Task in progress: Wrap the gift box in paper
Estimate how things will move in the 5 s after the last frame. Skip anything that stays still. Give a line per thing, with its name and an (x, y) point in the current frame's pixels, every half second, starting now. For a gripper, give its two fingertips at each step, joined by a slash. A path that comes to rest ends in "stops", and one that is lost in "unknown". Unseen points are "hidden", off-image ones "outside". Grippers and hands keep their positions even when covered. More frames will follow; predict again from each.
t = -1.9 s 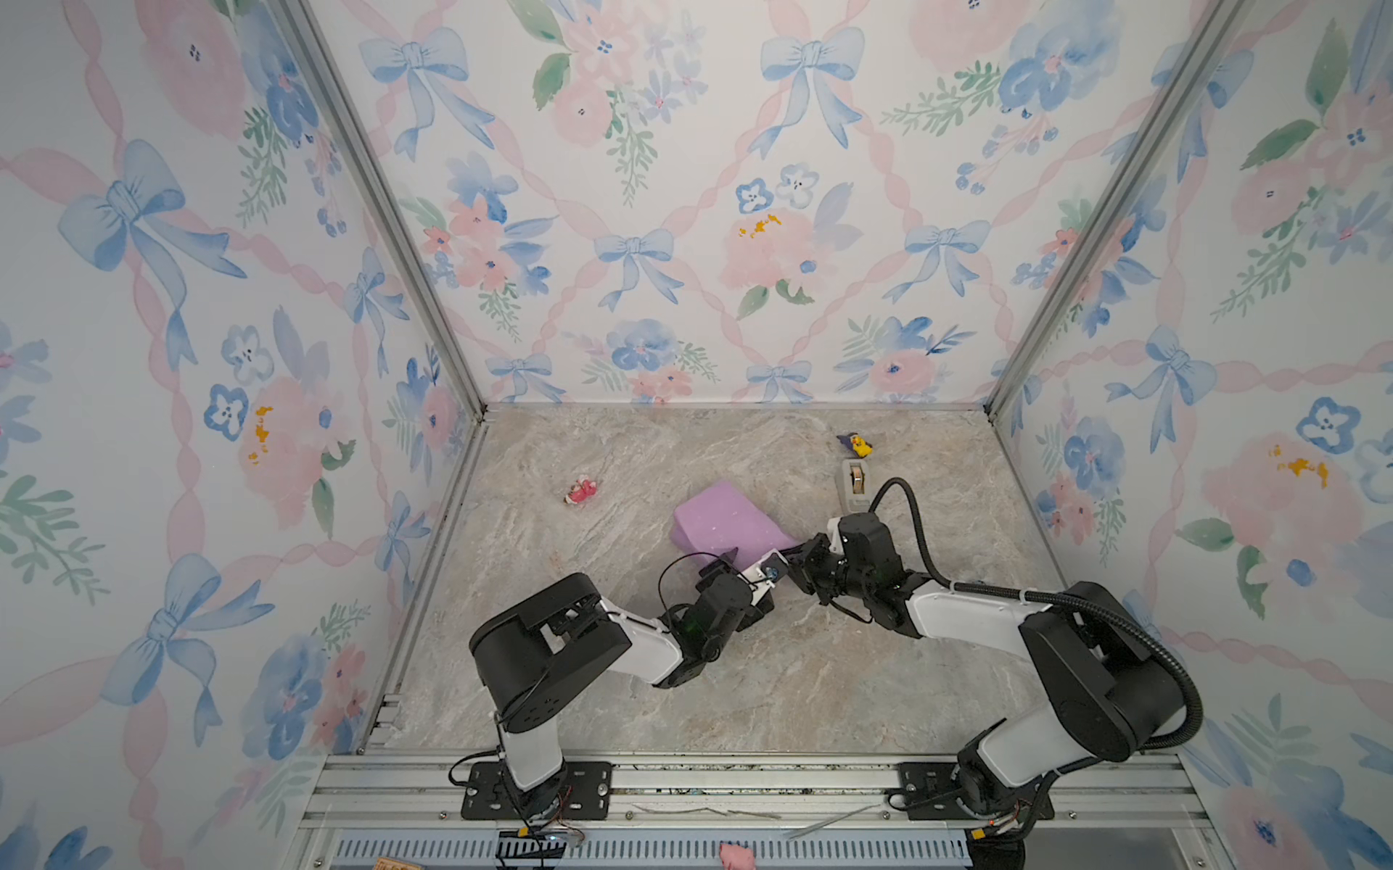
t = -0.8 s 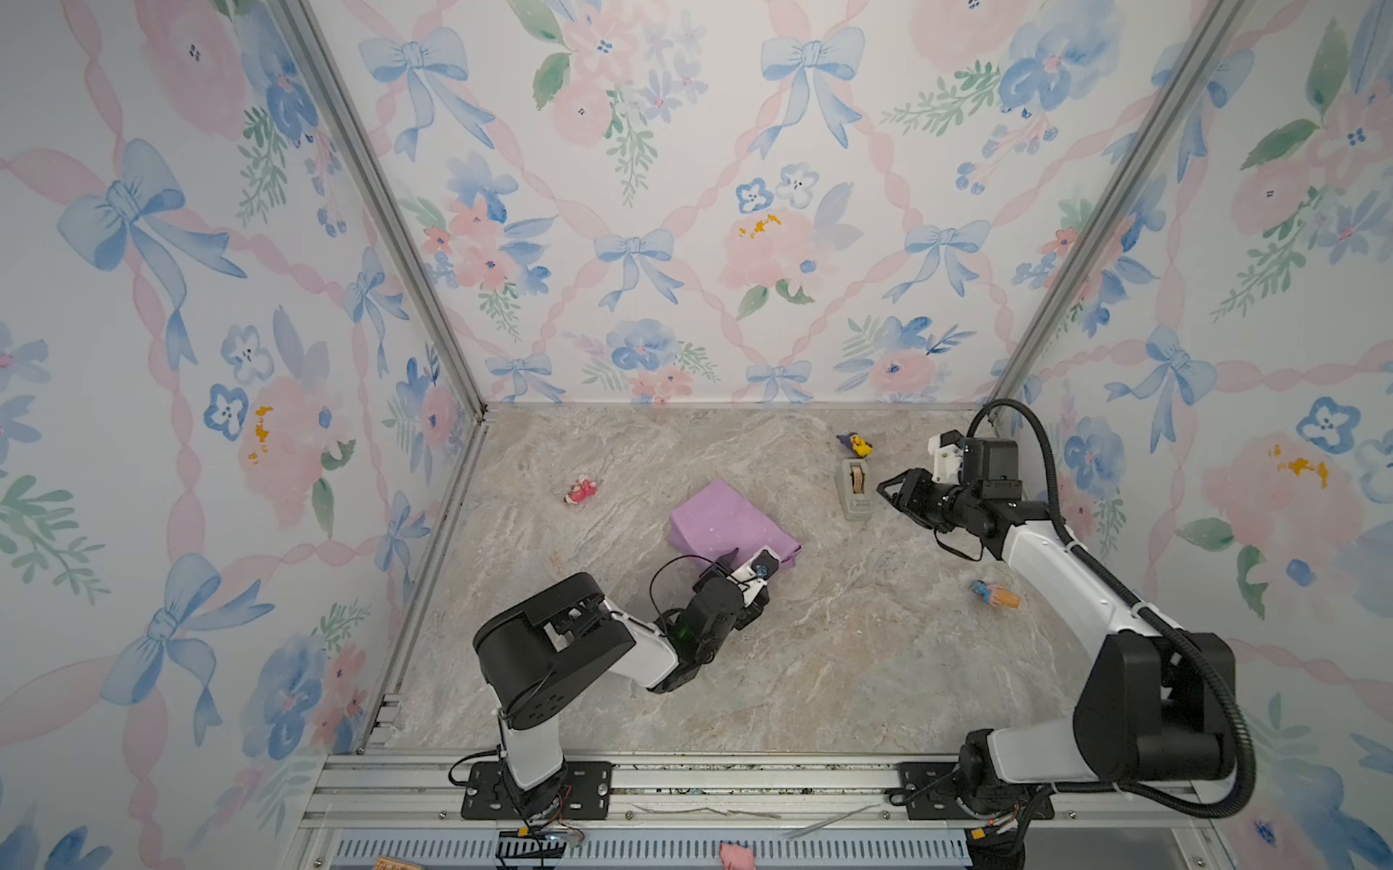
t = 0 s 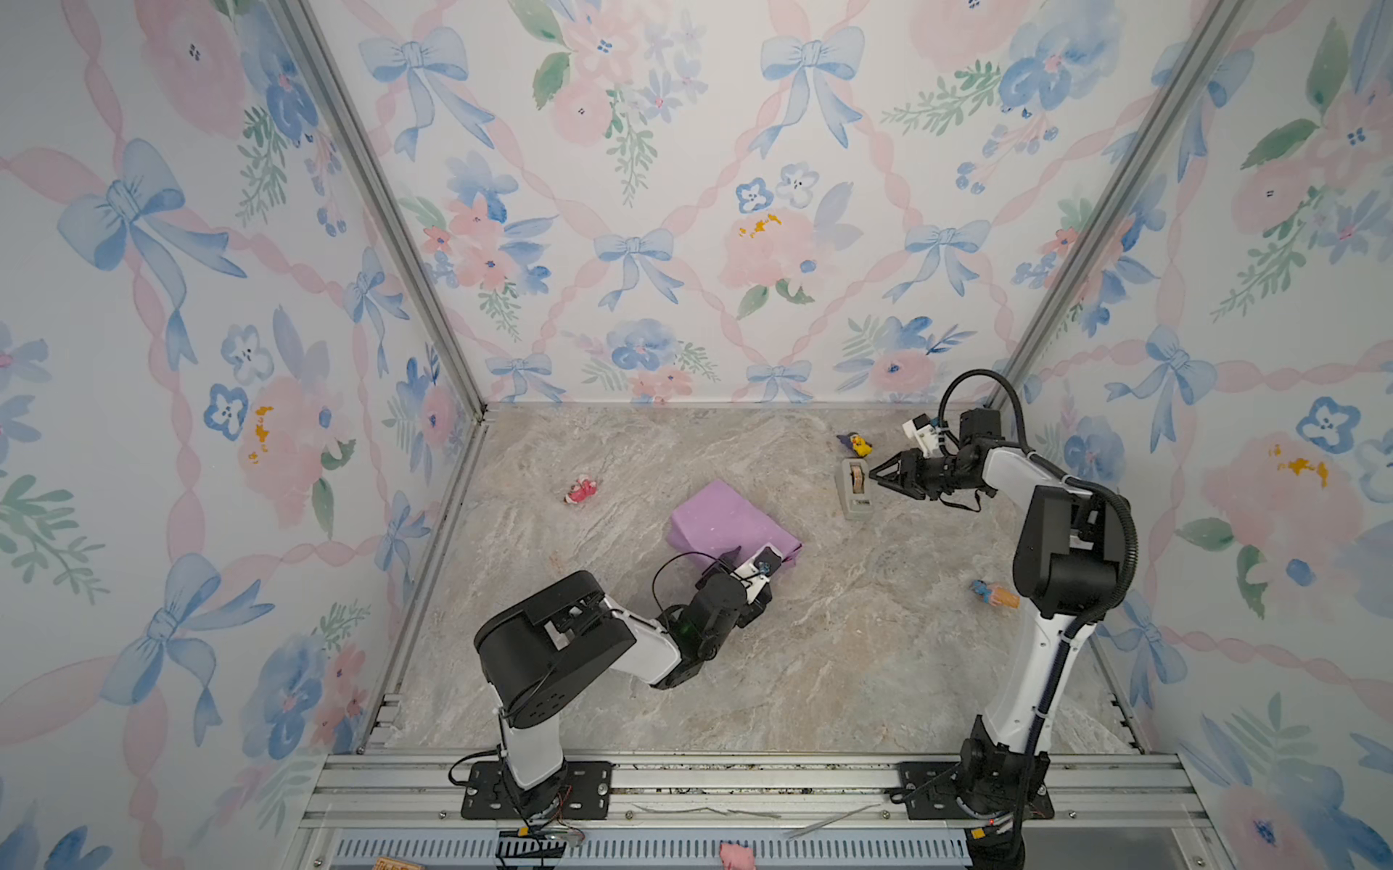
robot's right gripper: (869, 475)/(878, 481) (856, 488)/(864, 494) (854, 490)/(860, 496) (852, 490)/(855, 494) (856, 493)/(856, 493) (866, 498)/(866, 499) (863, 524)/(863, 524) (868, 525)/(868, 525) (875, 532)/(875, 532) (844, 518)/(844, 518) (788, 567)/(788, 567)

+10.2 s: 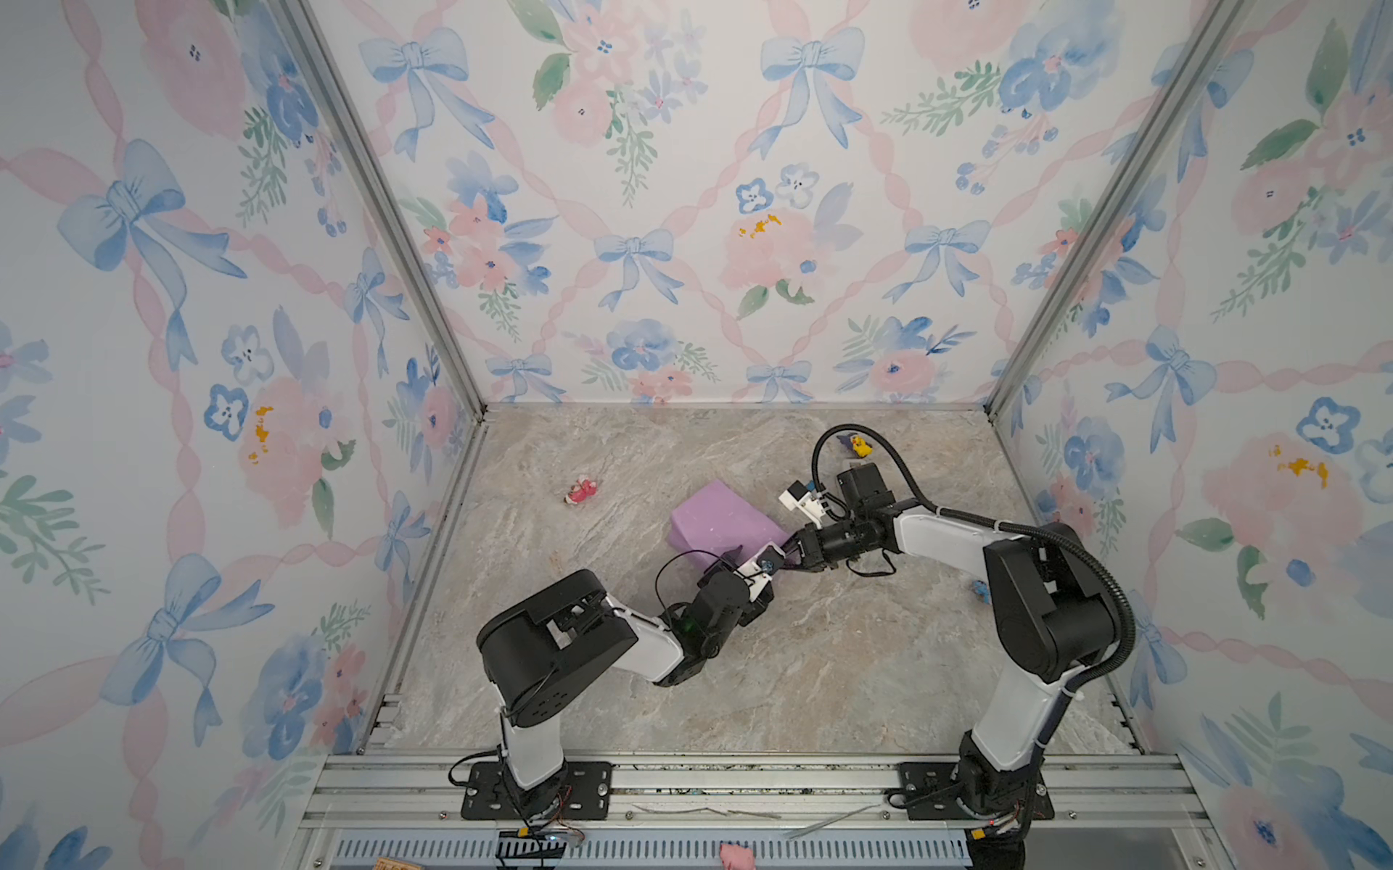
gift box in purple paper: (734, 546) (734, 546) (734, 546) (734, 546) (734, 548) (731, 555) (731, 557) (741, 543) (754, 562) stops
robot's left gripper: (744, 552)/(768, 576) (744, 552)/(768, 575) (744, 552)/(768, 575) (742, 552)/(774, 587) (677, 524)/(723, 538) (666, 569)/(704, 566) (688, 574)/(715, 568) (707, 552)/(734, 558) (719, 575)/(743, 595) (720, 595)/(747, 623) (696, 579)/(735, 606)
robot's right gripper: (768, 564)/(768, 564) (784, 562)/(784, 562) (780, 574)/(780, 574) (796, 540)/(803, 540) (770, 528)/(784, 529) (770, 567)/(787, 571) (750, 551)/(763, 555) (762, 526)/(771, 526) (784, 560)/(791, 557) (793, 601)/(803, 593) (801, 579)/(822, 574)

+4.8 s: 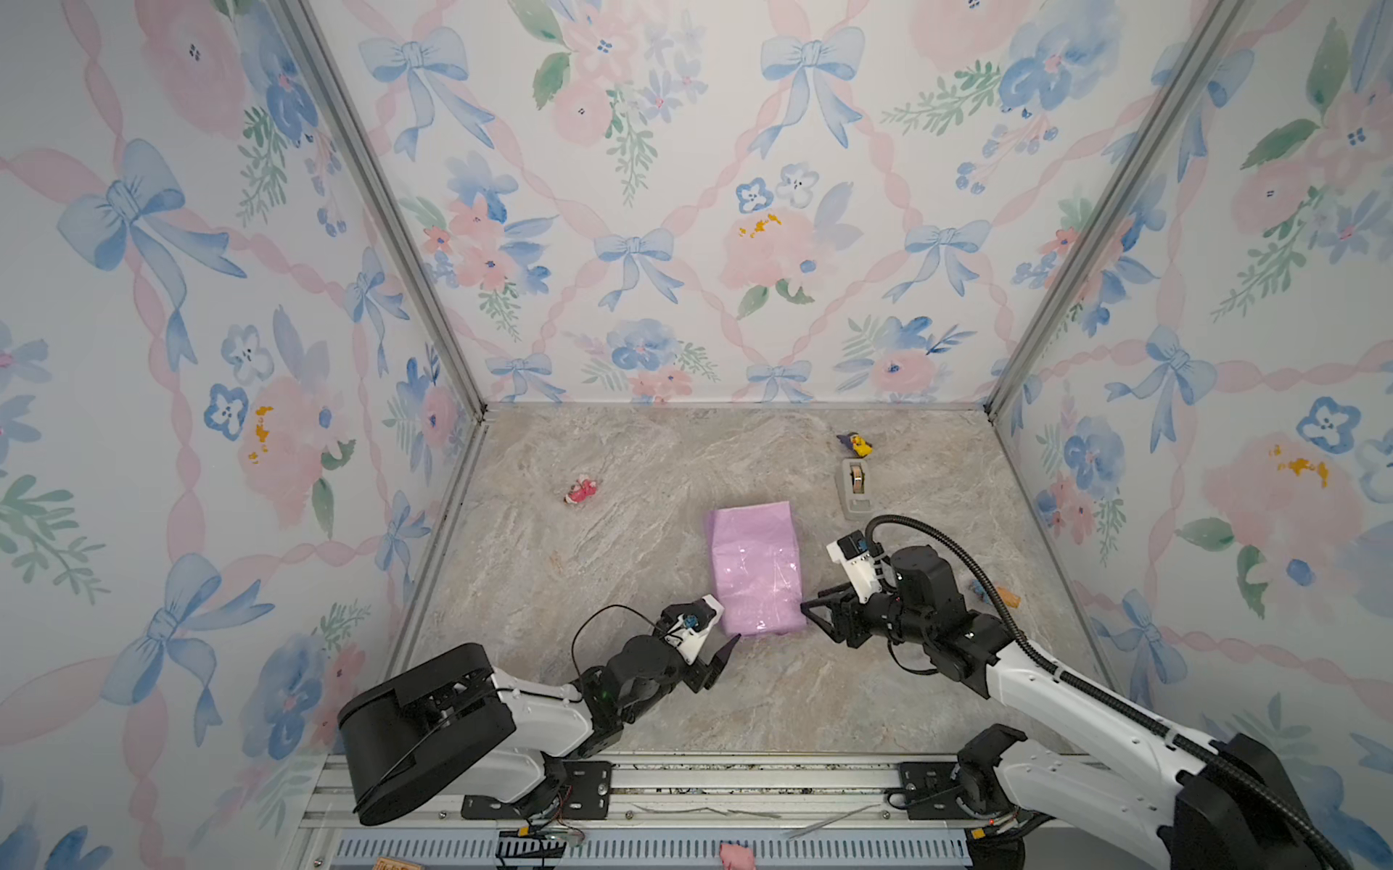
gift box in purple paper: (757, 568) (752, 554) (747, 540) (760, 544) (766, 569) (767, 575) stops
robot's left gripper: (708, 605)/(739, 637) (684, 541)/(724, 546) (707, 551)/(735, 544) (725, 541)/(747, 547) (729, 570)/(748, 586) (718, 604)/(746, 632) (711, 561)/(748, 588) (709, 549)/(742, 565) (711, 545)/(740, 554) (718, 546)/(736, 550) (723, 543)/(725, 543)
robot's right gripper: (801, 608)/(818, 597) (780, 524)/(802, 528) (756, 530)/(776, 537) (780, 538)/(790, 539) (791, 579)/(799, 572) (794, 607)/(812, 589) (793, 582)/(814, 562) (788, 552)/(807, 539) (783, 555)/(794, 548) (797, 563)/(813, 554) (798, 553)/(799, 553)

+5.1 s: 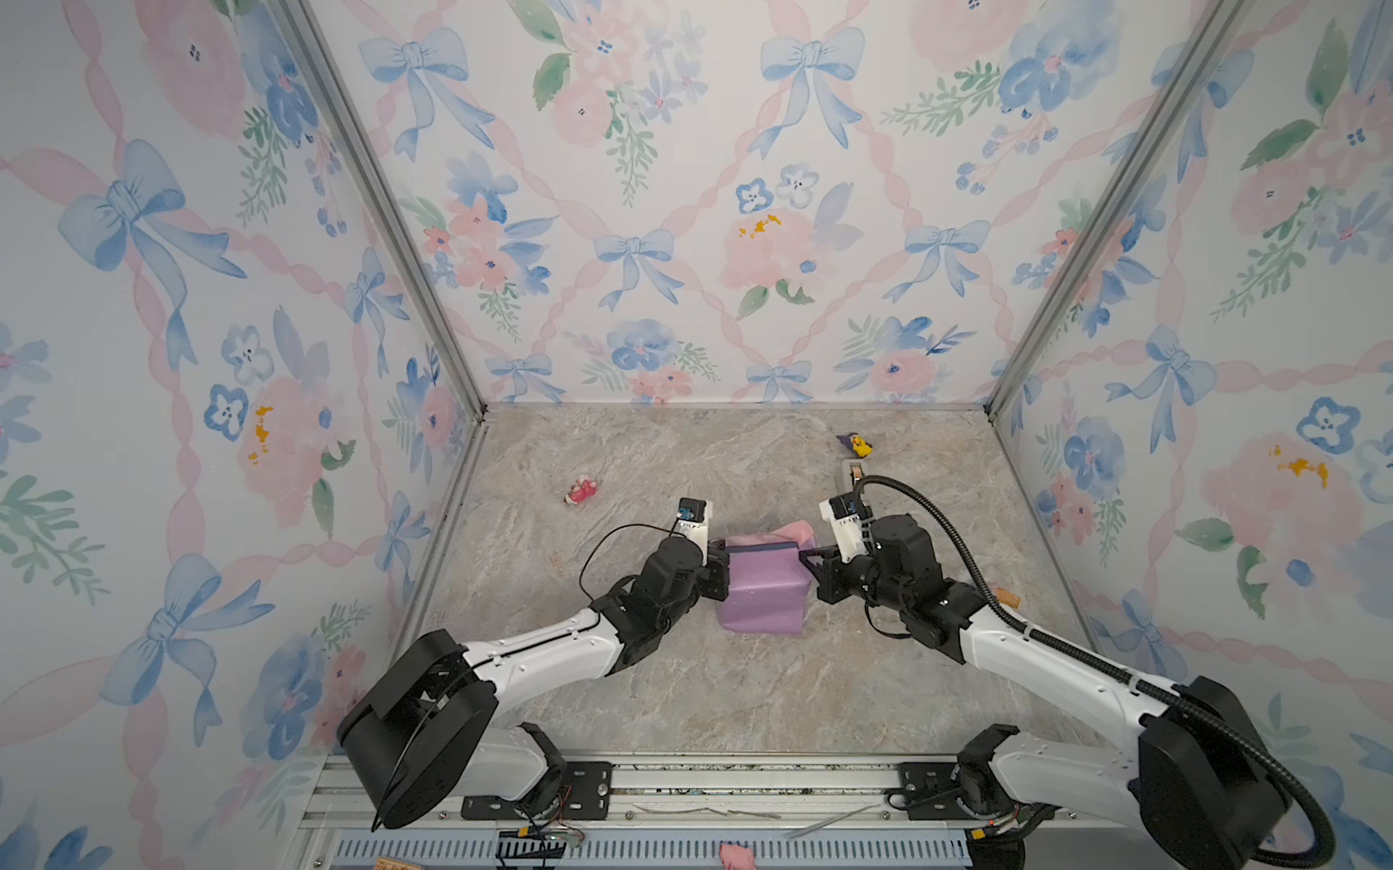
robot's left gripper: (724, 543)/(725, 544) (712, 545)/(736, 550) (695, 539)/(731, 545) (691, 571)/(726, 582) (704, 582)/(738, 605) (710, 563)/(735, 575) (715, 564)/(727, 568) (720, 559)/(724, 560) stops
robot's right gripper: (799, 555)/(800, 555) (801, 556)/(801, 556) (800, 554)/(800, 554) (798, 555)/(798, 555) (795, 556)/(795, 556) (789, 560)/(796, 557) (806, 558)/(825, 551) (787, 571)/(796, 567) (781, 569)/(800, 562) (824, 567)/(840, 567) (787, 559)/(804, 557)

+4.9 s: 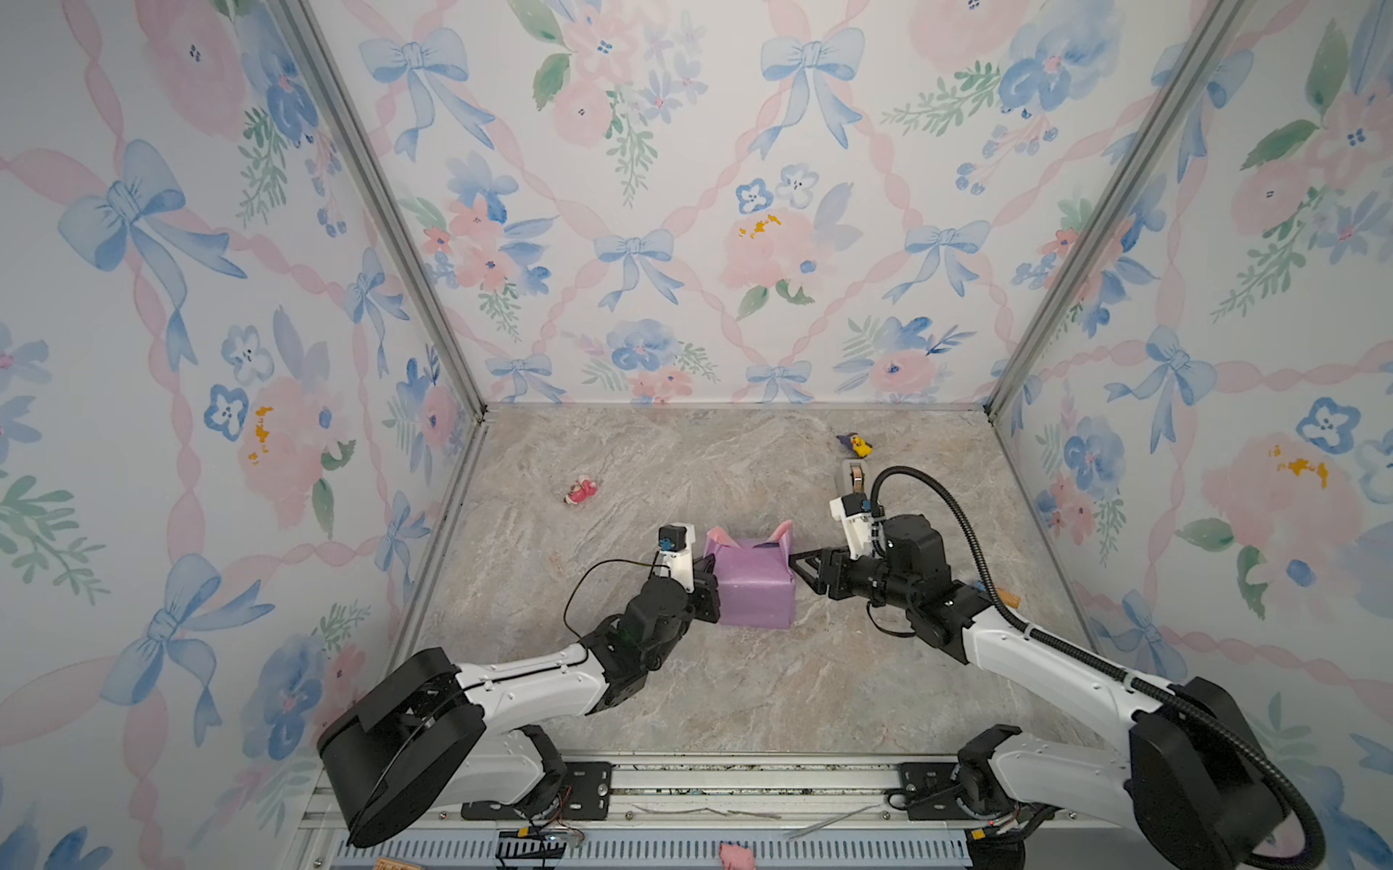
robot's right gripper: (788, 559)/(805, 557) (783, 568)/(802, 563) (784, 560)/(802, 555) (795, 540)/(815, 538) (773, 561)/(794, 555) (764, 563)/(783, 552) (774, 553)/(792, 548) (761, 573)/(781, 562) (758, 572)/(775, 558) (772, 573)/(790, 561) (778, 558)/(797, 552)

